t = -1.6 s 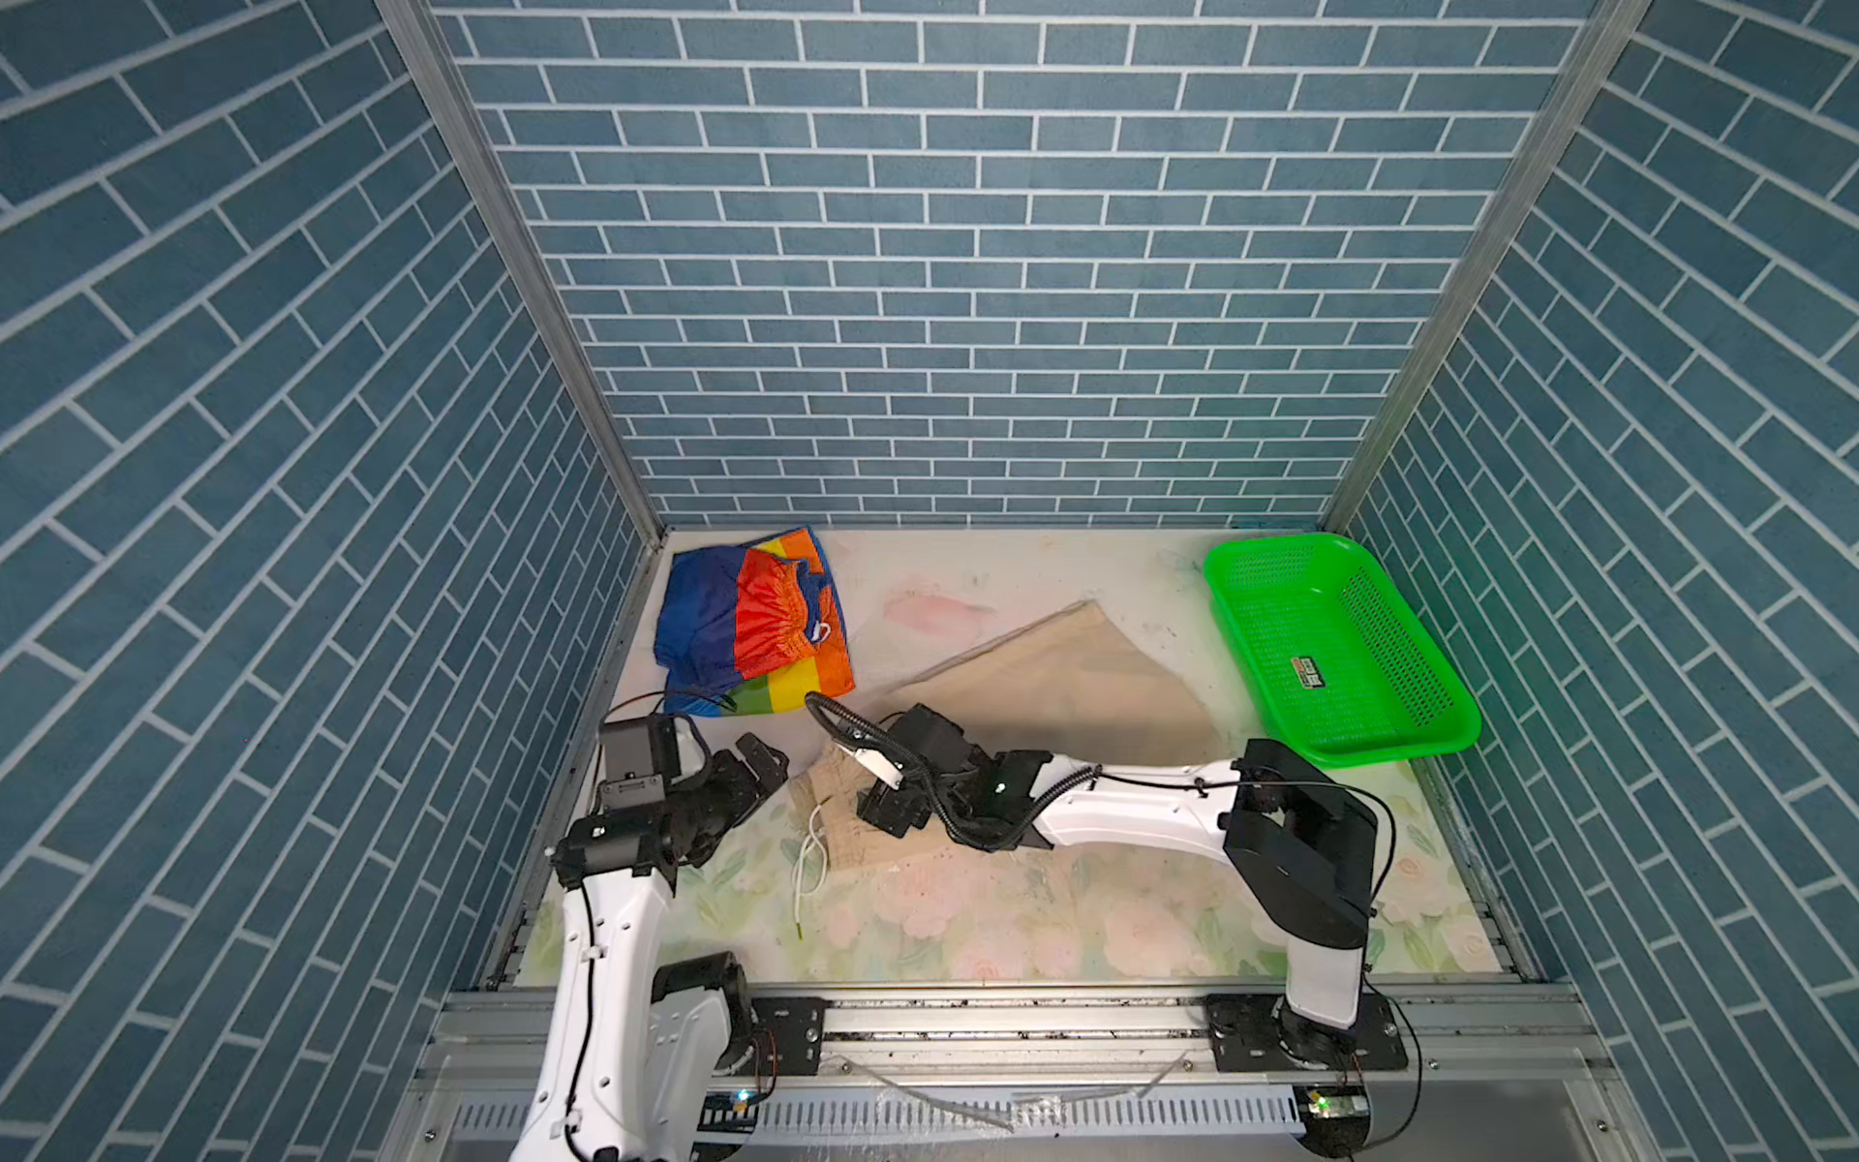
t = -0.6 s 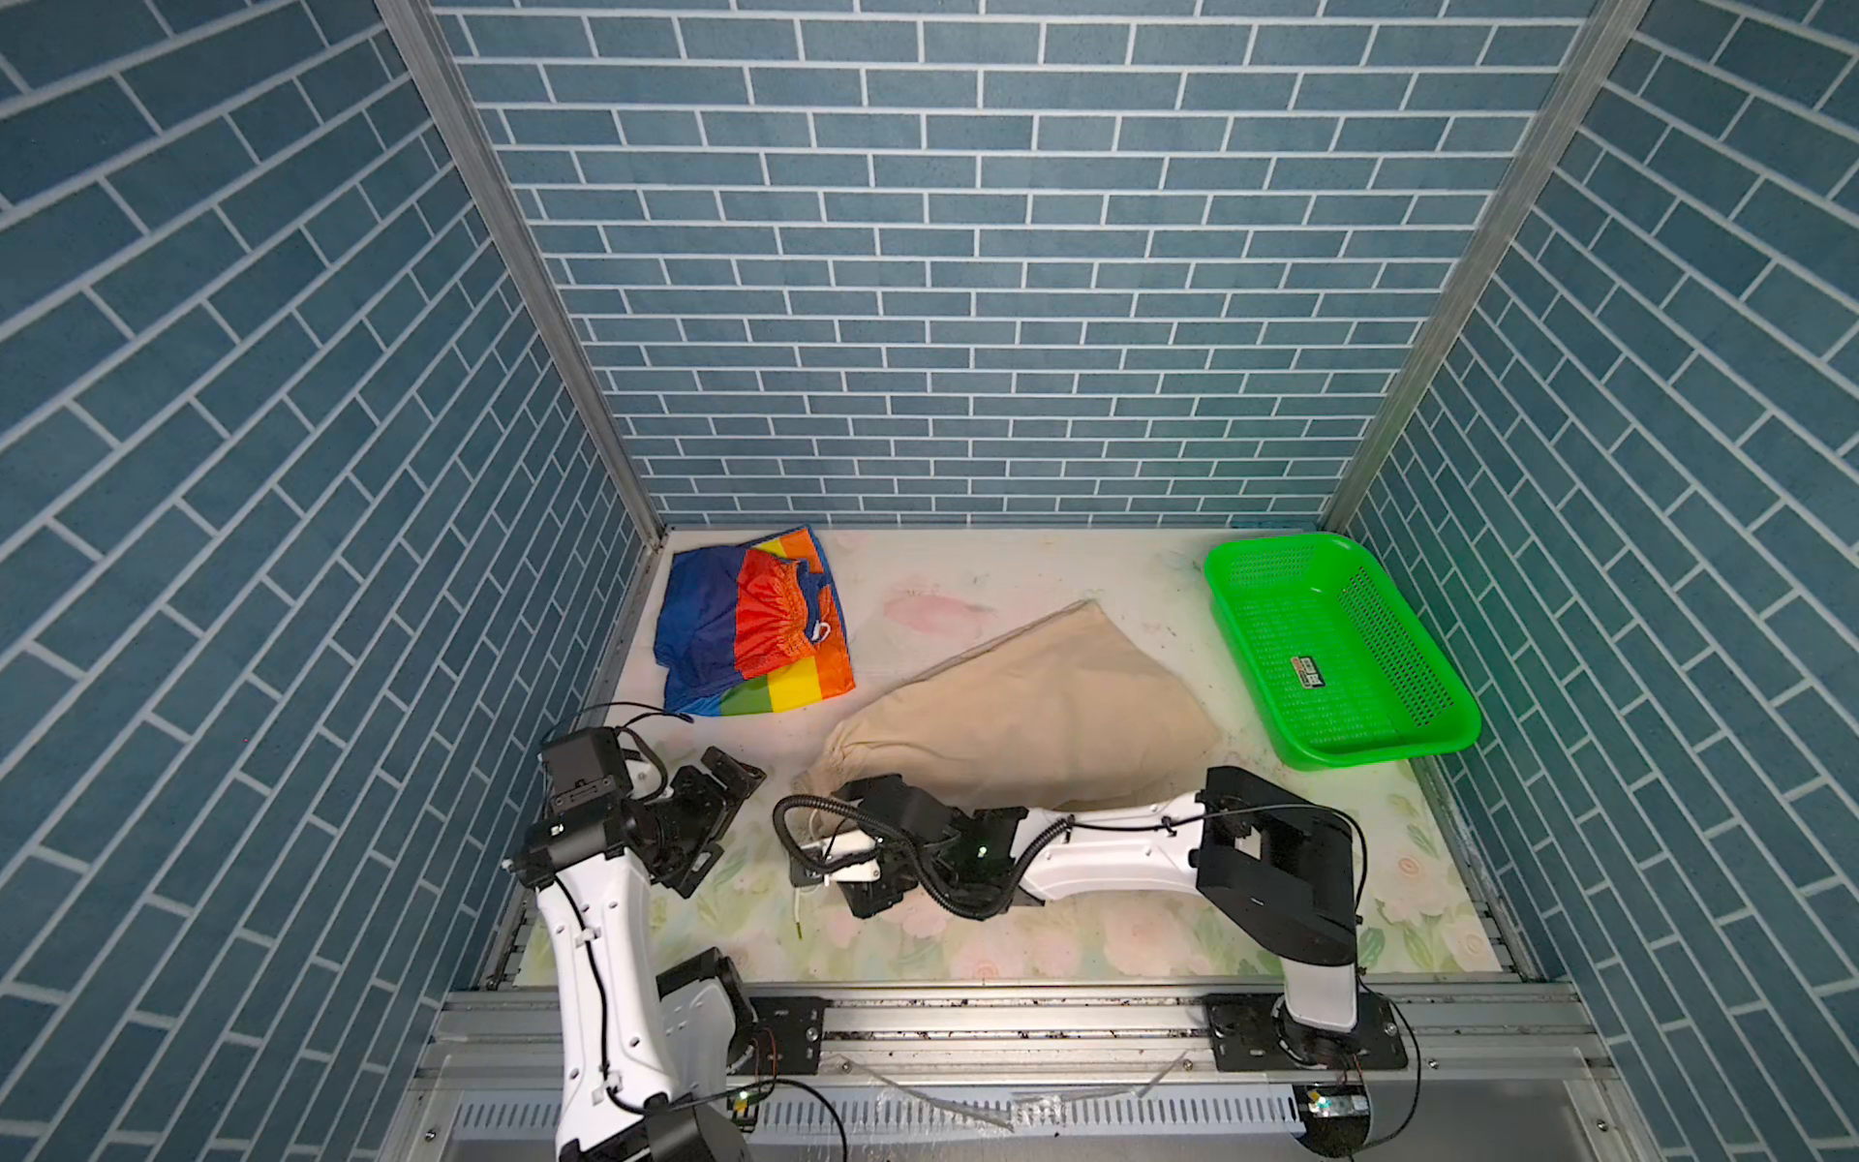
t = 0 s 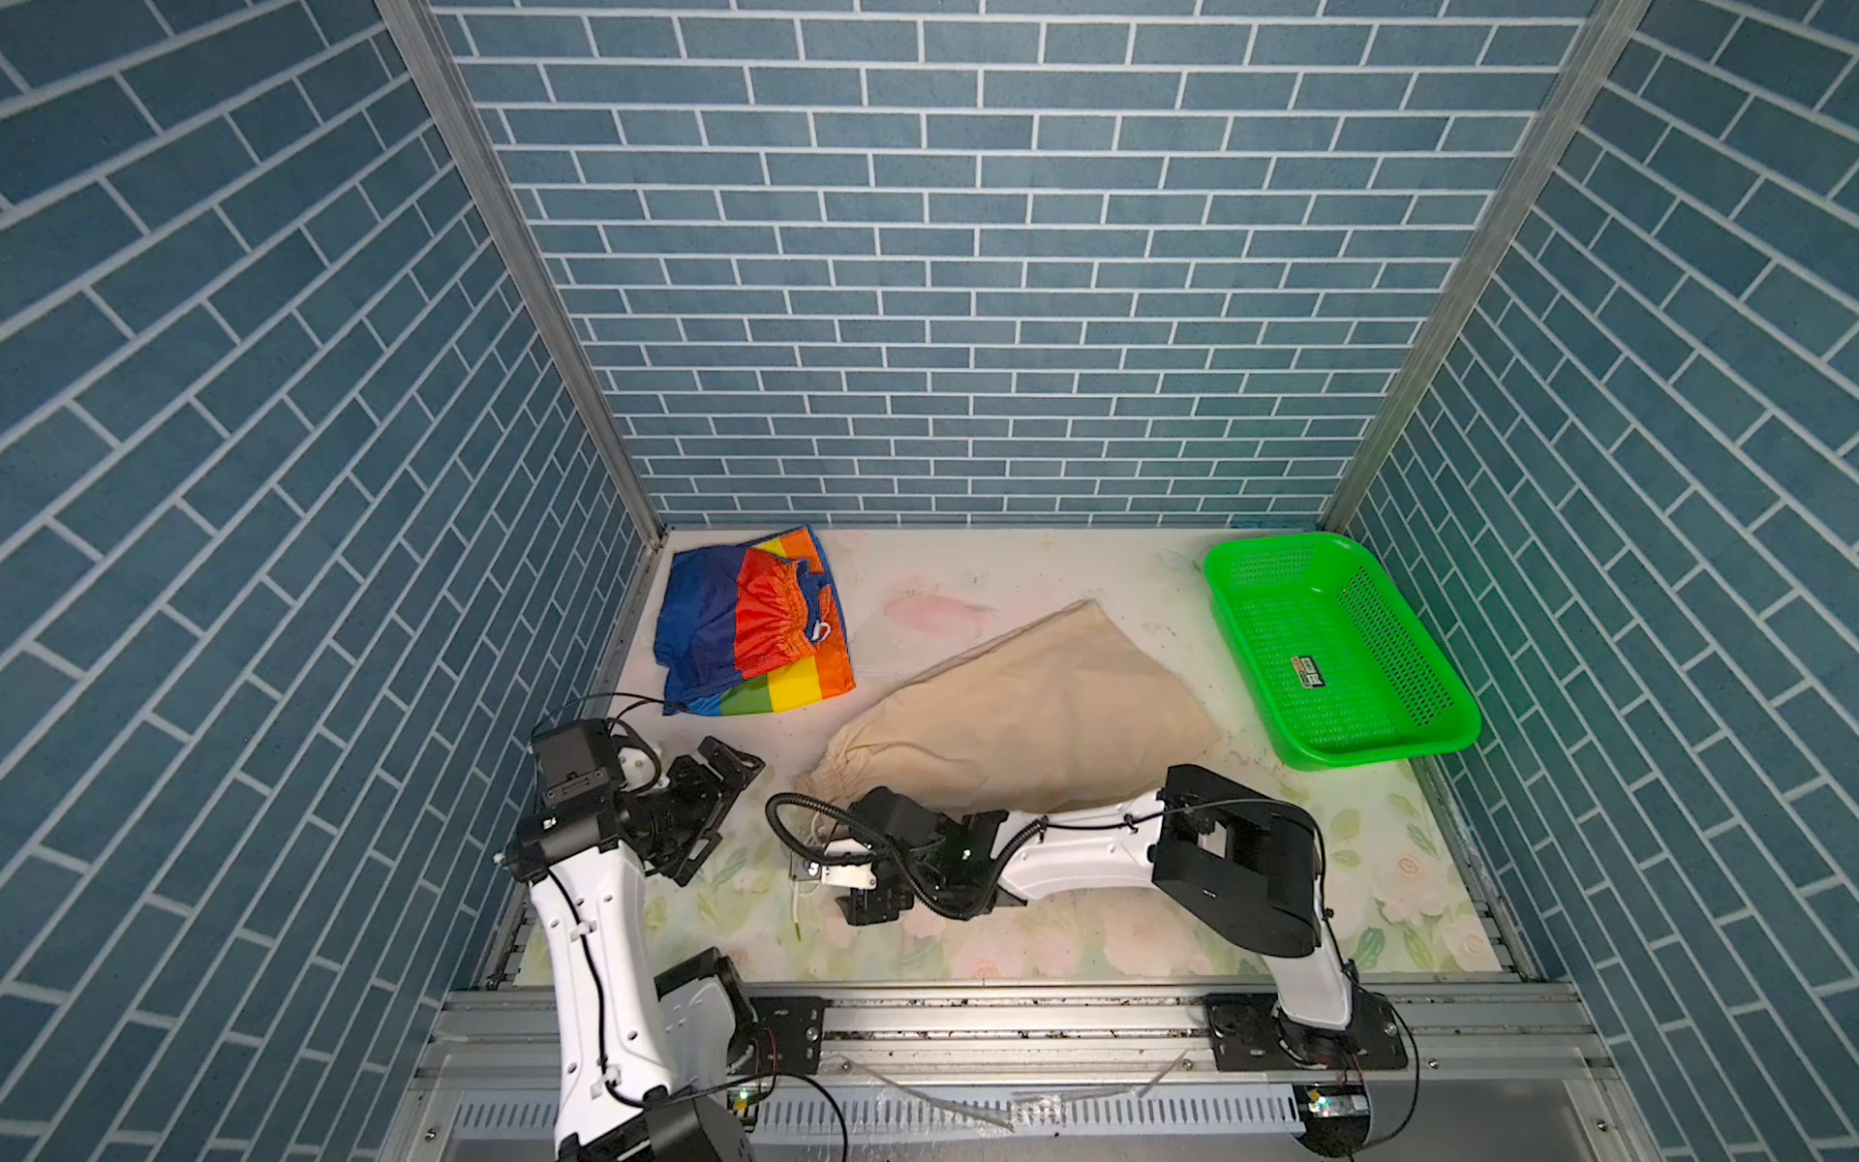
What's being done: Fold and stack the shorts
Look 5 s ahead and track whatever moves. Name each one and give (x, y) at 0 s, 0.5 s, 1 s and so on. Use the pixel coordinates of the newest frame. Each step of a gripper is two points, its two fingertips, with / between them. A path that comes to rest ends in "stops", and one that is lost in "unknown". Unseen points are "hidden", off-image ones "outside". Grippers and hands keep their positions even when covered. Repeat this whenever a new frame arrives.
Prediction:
beige drawstring shorts: (1022, 729) (1026, 728) (1029, 727) (1031, 726) (1015, 732) (993, 741) (984, 750) (975, 759) stops
robot's left gripper: (722, 831)/(761, 764) (729, 843)/(767, 775) (773, 838)/(815, 778) (819, 829)/(854, 771) (849, 769)/(852, 765) (795, 759)/(800, 756) (780, 755)/(785, 752) (772, 749)/(778, 746) (766, 758)/(772, 756) (772, 746)/(778, 744) (807, 705)/(814, 706)
robot's right gripper: (839, 897)/(842, 826) (841, 843)/(841, 840) (855, 806)/(856, 803) (860, 803)/(862, 801) (856, 813)/(866, 794) (966, 718)/(988, 705) (924, 793)/(924, 793) (920, 768)/(921, 768) (902, 823)/(902, 823) (903, 827)/(904, 827) (1079, 799)/(1080, 799)

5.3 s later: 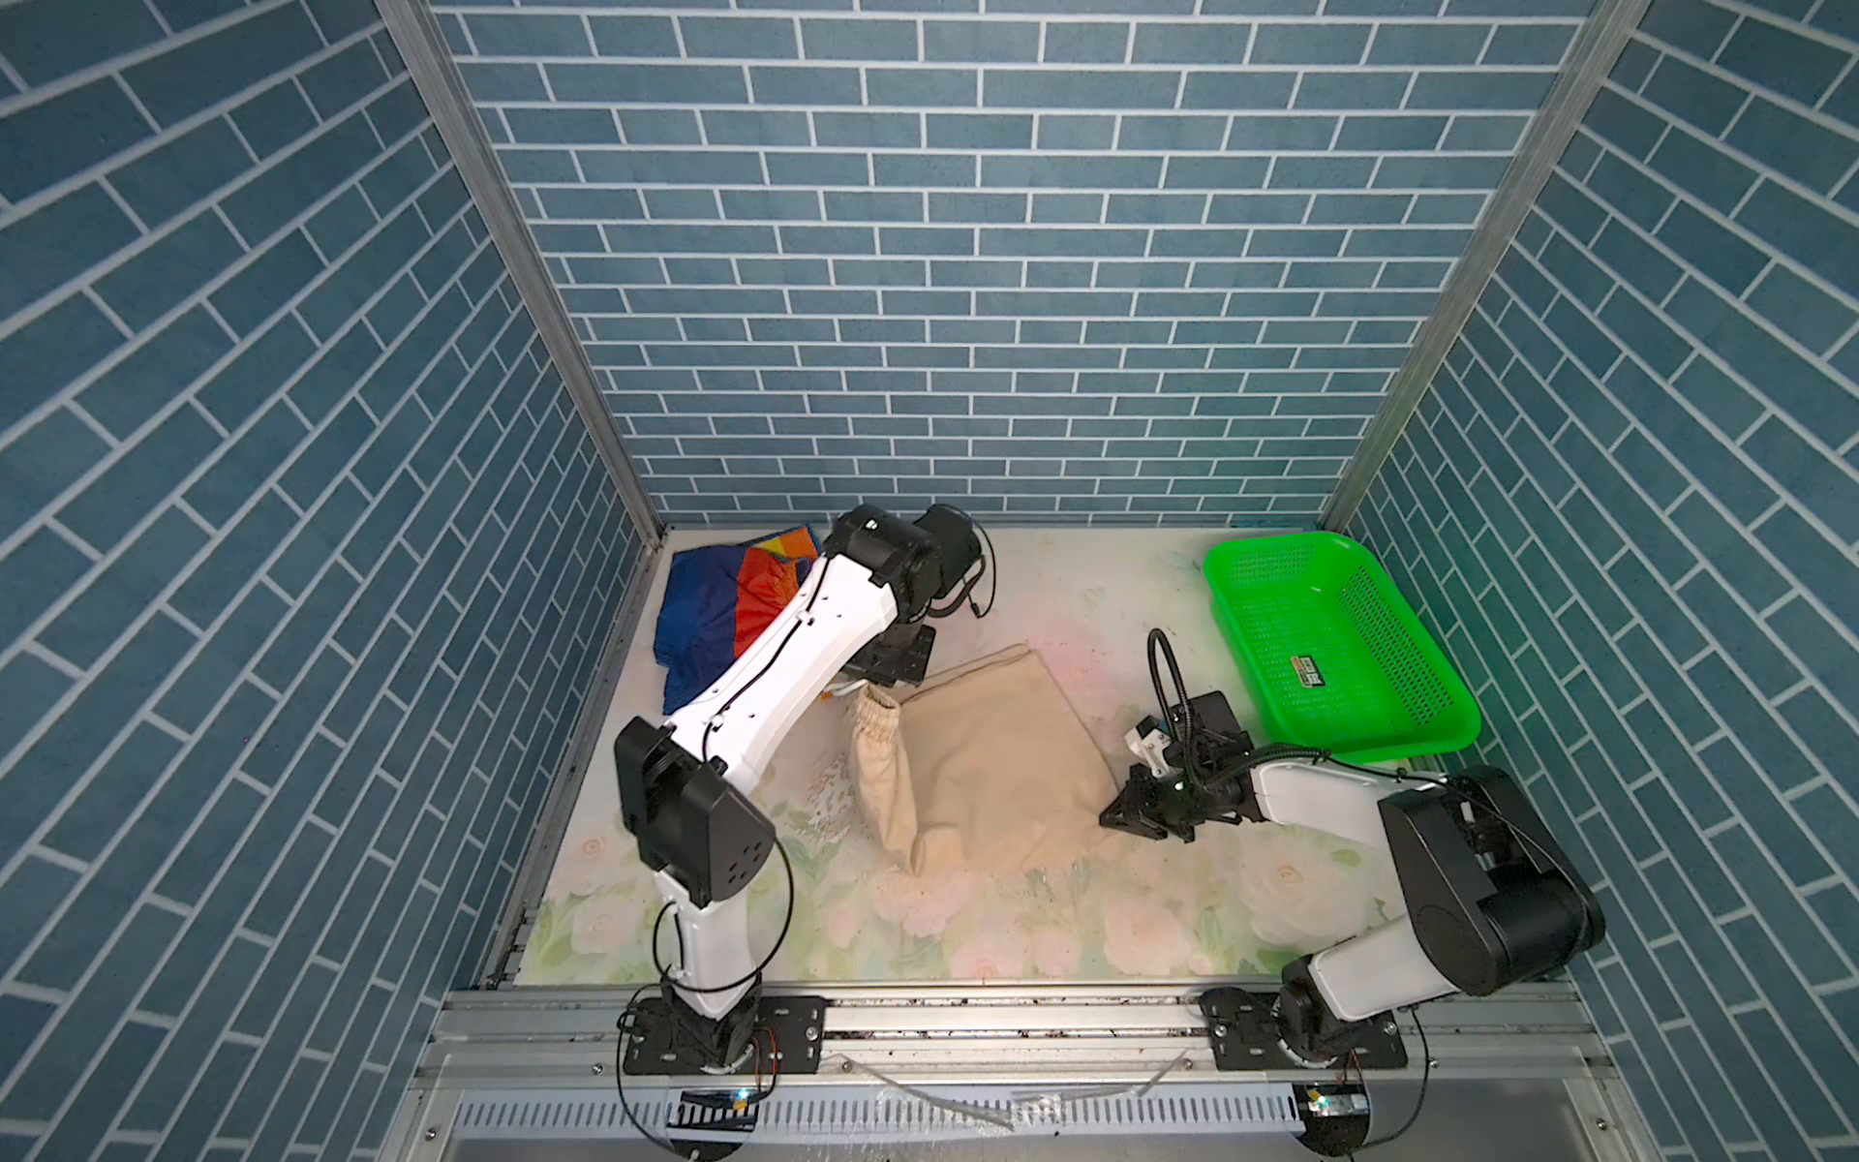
beige drawstring shorts: (985, 764) (1005, 779) (1011, 784) (1011, 778) (1011, 776) (1012, 776) (1014, 776) (1014, 773) (1016, 768) (989, 725) (949, 645)
robot's left gripper: (865, 677)/(871, 679) (1000, 712)/(1006, 715) (1035, 715)/(1052, 717) (1045, 702)/(1116, 696) (960, 639)/(992, 632) (891, 731)/(942, 716) (884, 731)/(937, 716) (864, 793)/(925, 767) (933, 786)/(955, 771) (952, 710)/(953, 709) (907, 605)/(909, 604)
robot's right gripper: (1103, 823)/(1103, 823) (1103, 820)/(1104, 820) (1113, 823)/(1114, 823) (1150, 836)/(1150, 837) (1065, 728)/(1066, 728) (1056, 782)/(1057, 782) (1033, 752)/(1047, 750) (992, 832)/(1015, 806) (990, 823)/(1014, 794) (1035, 800)/(1064, 777) (1055, 797)/(1084, 778)

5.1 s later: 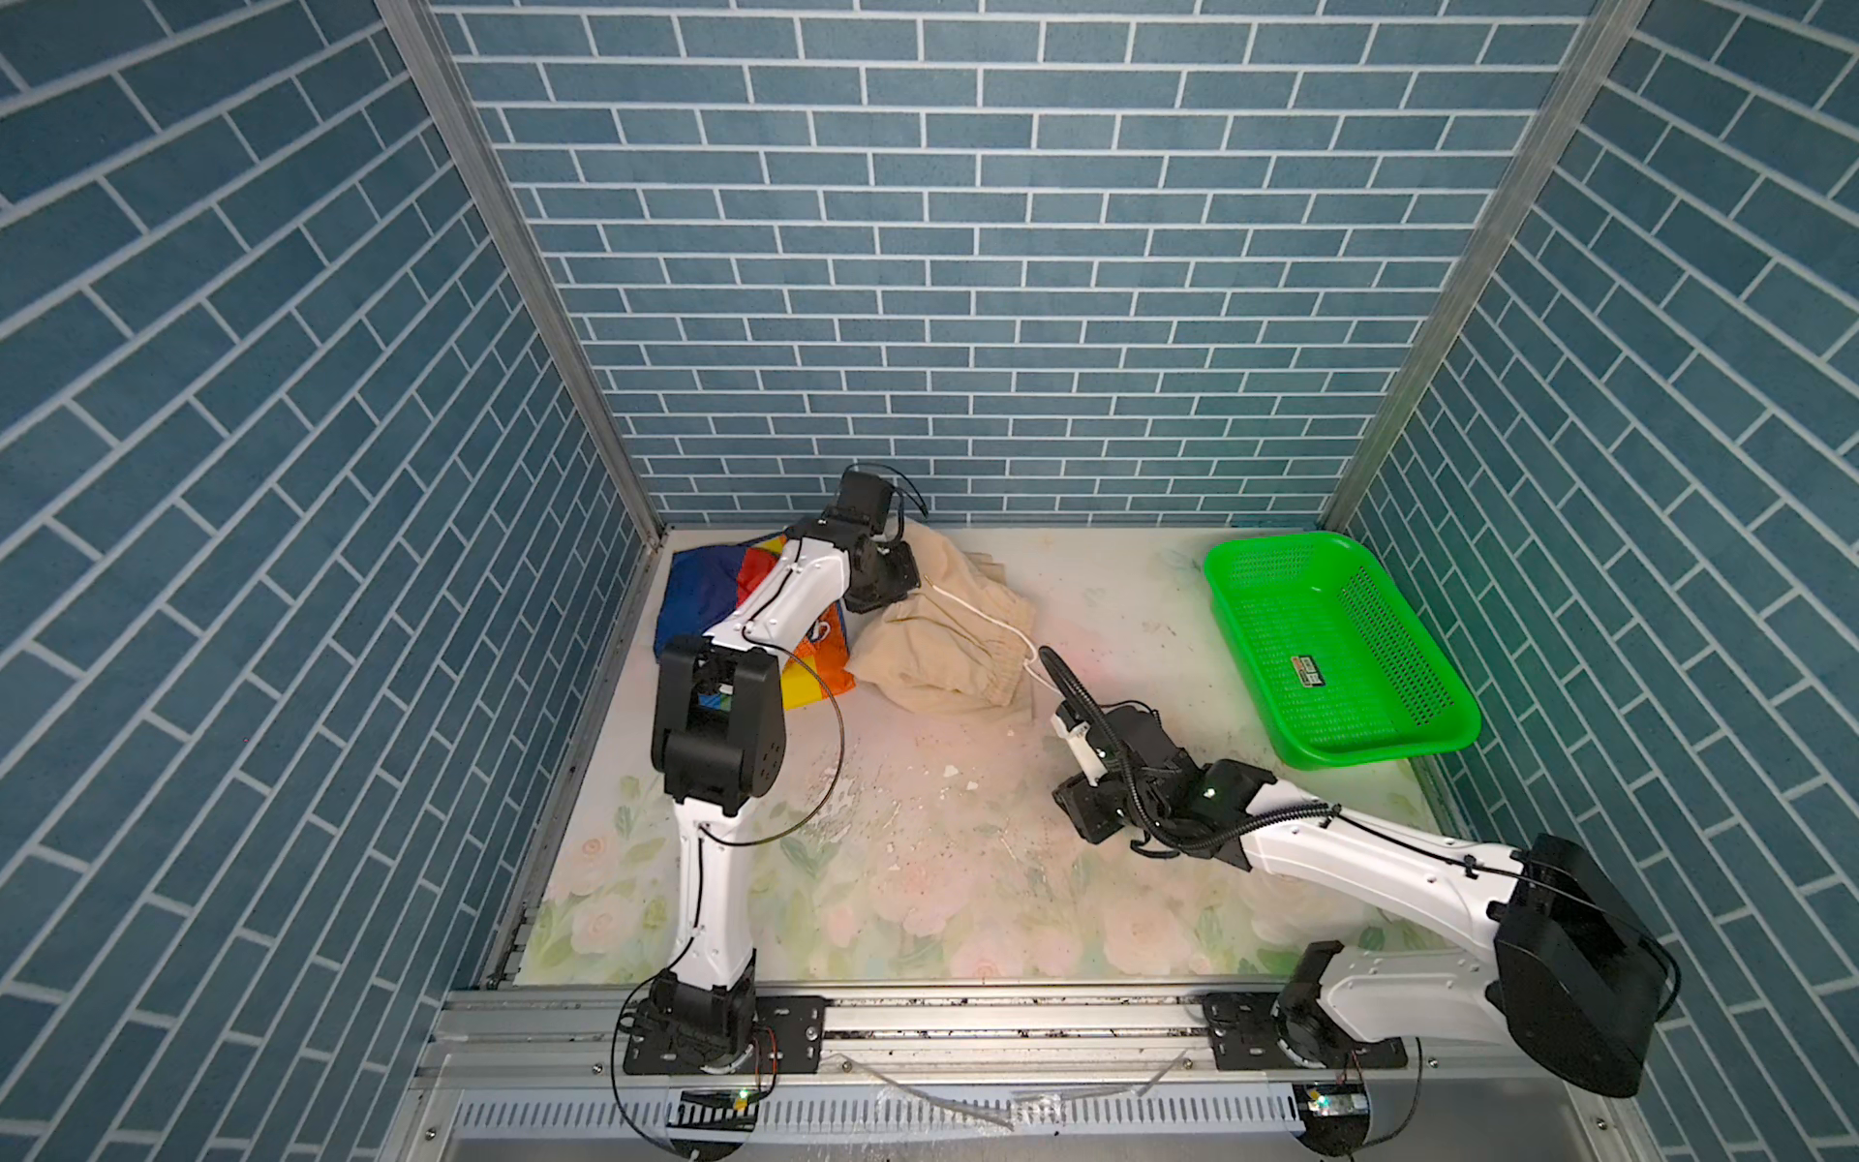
beige drawstring shorts: (944, 633) (879, 601) (843, 601) (810, 597) (770, 620) stops
robot's left gripper: (901, 592)/(903, 591) (839, 549)/(842, 548) (800, 547)/(803, 546) (776, 544)/(778, 544) (701, 613)/(705, 611) (675, 663)/(713, 637) (662, 654)/(709, 620) (696, 655)/(709, 643) (699, 730)/(703, 726) (667, 656)/(675, 648) (685, 591)/(688, 588)

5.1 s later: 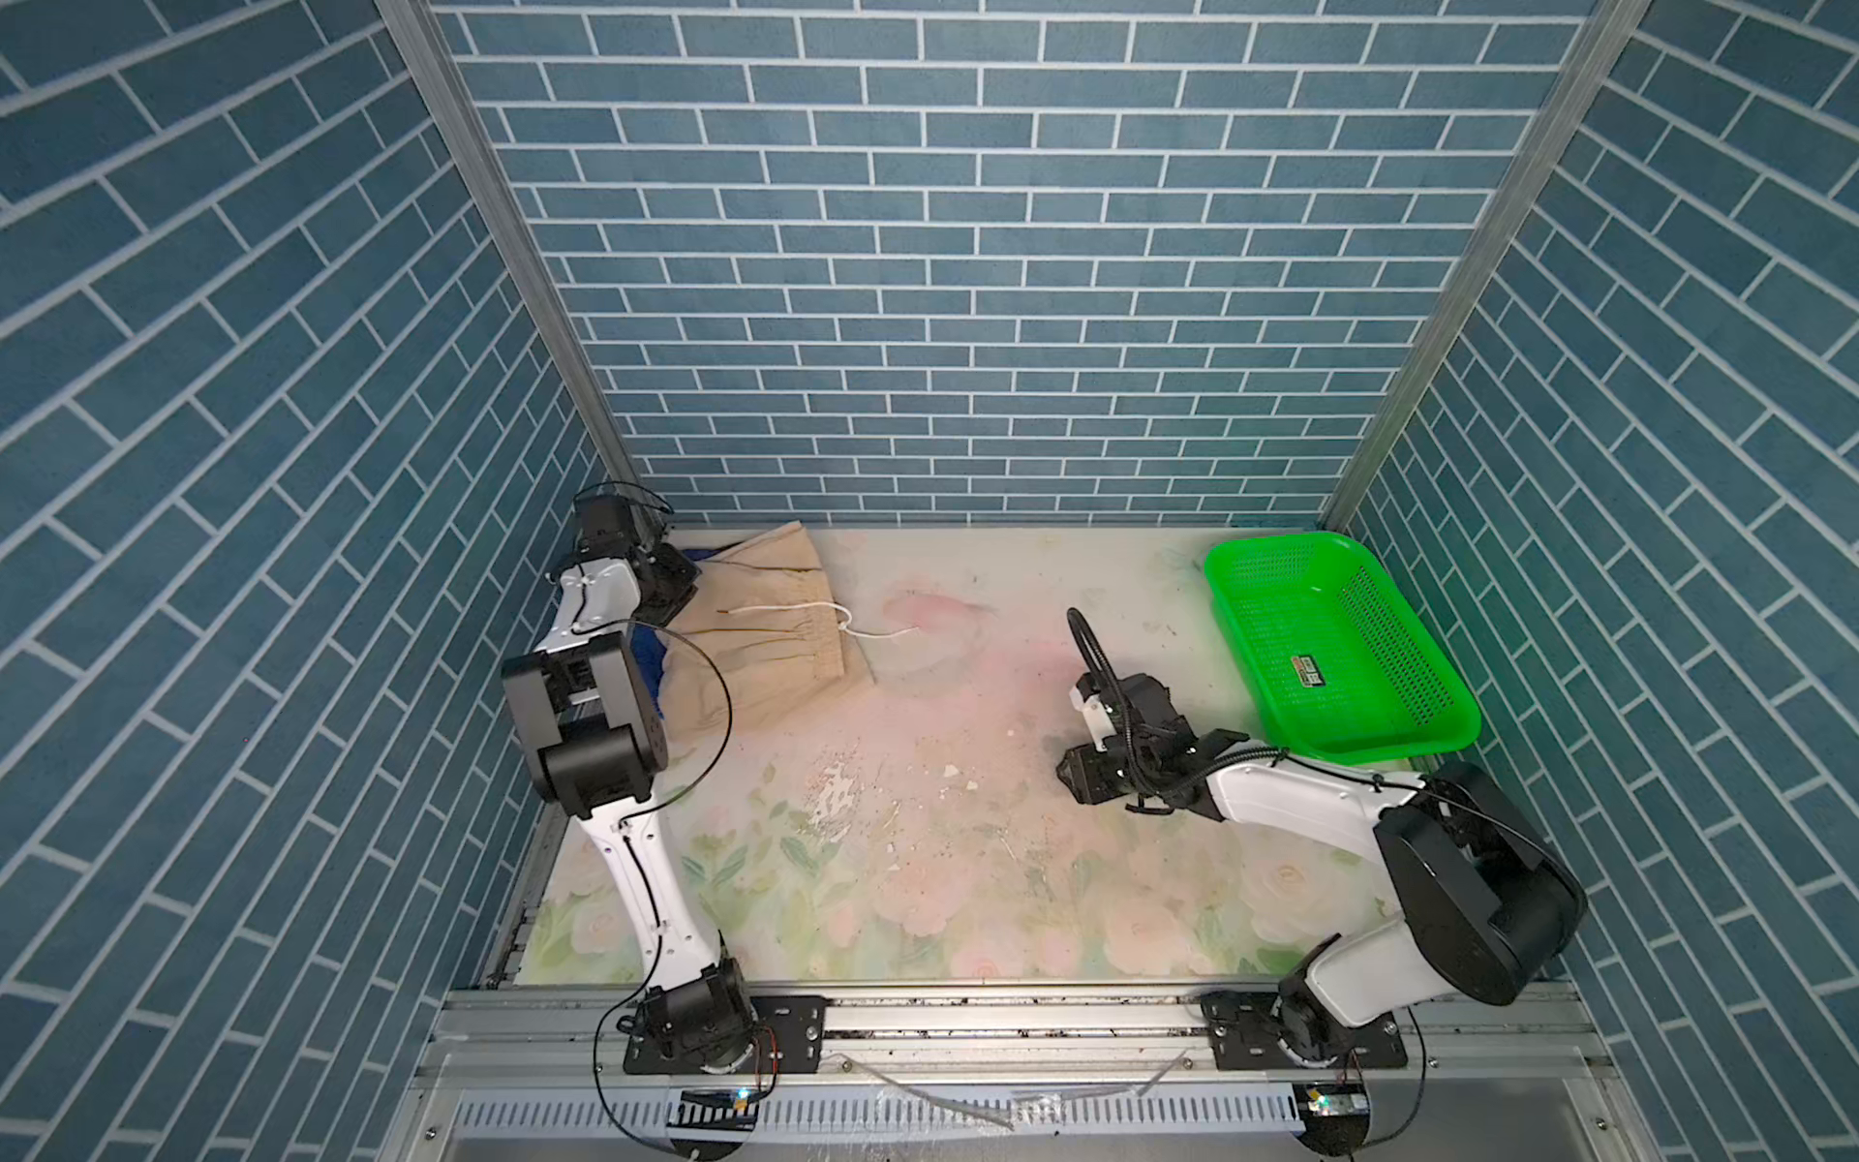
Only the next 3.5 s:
robot's left gripper: (691, 592)/(693, 589) (694, 578)/(697, 575) (653, 533)/(694, 489) (678, 628)/(742, 595) (686, 715)/(753, 689) (679, 731)/(746, 704) (672, 732)/(740, 707) (717, 687)/(786, 682)
robot's right gripper: (1059, 773)/(1091, 764) (1049, 761)/(1080, 754) (1063, 731)/(1102, 723) (1182, 644)/(1257, 647) (1229, 687)/(1303, 693) (1252, 671)/(1324, 685) (1251, 663)/(1321, 677) (1234, 679)/(1302, 687)

